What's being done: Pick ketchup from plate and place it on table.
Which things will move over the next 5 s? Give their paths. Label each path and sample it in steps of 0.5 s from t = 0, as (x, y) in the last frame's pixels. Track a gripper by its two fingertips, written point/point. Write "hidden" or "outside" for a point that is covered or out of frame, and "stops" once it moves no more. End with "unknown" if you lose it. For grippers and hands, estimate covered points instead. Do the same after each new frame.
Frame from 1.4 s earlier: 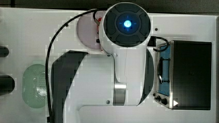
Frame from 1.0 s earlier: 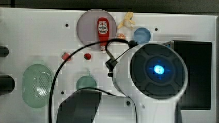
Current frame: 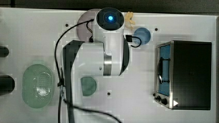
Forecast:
gripper: (110, 59)/(96, 47) (110, 50)/(95, 44) (112, 44)/(98, 41) (110, 39)/(97, 37) (109, 35)/(96, 34) (110, 32)/(100, 32) (109, 31)/(99, 30) (112, 31)/(100, 29) (124, 37)/(110, 34) (126, 61)/(114, 58) (123, 76)/(111, 72)

